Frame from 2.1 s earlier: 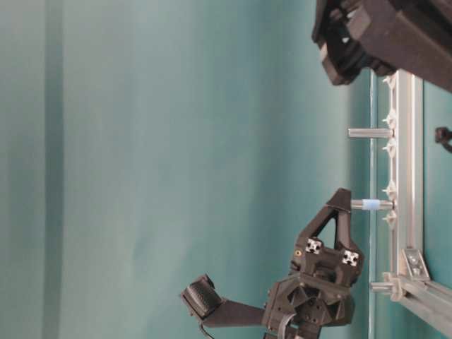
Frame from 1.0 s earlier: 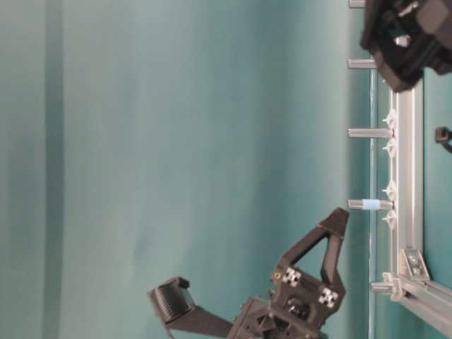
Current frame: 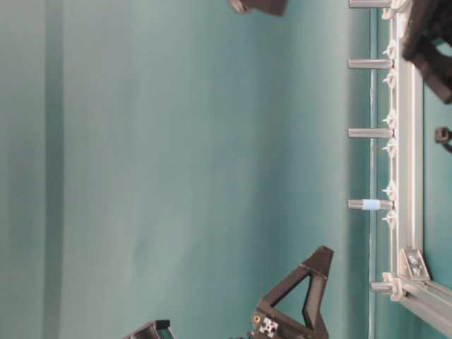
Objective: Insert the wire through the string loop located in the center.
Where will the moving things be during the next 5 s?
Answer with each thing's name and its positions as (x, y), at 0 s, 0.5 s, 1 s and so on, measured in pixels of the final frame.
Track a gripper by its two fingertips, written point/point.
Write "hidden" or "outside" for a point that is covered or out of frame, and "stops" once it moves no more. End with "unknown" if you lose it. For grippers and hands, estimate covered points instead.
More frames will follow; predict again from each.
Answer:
left gripper: (330, 248)/(327, 247) (335, 255)/(332, 255) (338, 258)/(334, 257) (340, 259)/(336, 257) stops

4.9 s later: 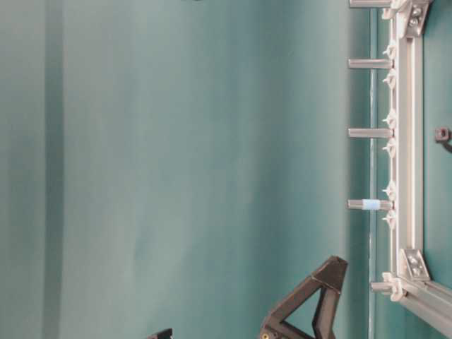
left gripper: (343, 260)/(338, 258) (343, 260)/(338, 258) (343, 260)/(338, 258) (343, 260)/(338, 258) (343, 260)/(338, 258) (343, 260)/(338, 258) (362, 271)/(352, 266) (396, 290)/(377, 281) (418, 304)/(394, 291) (422, 310)/(397, 294) (440, 261)/(410, 247)

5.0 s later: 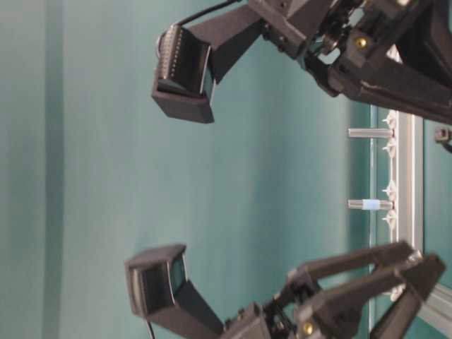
left gripper: (440, 261)/(410, 246) (451, 216)/(423, 203) outside outside outside outside outside outside outside outside outside

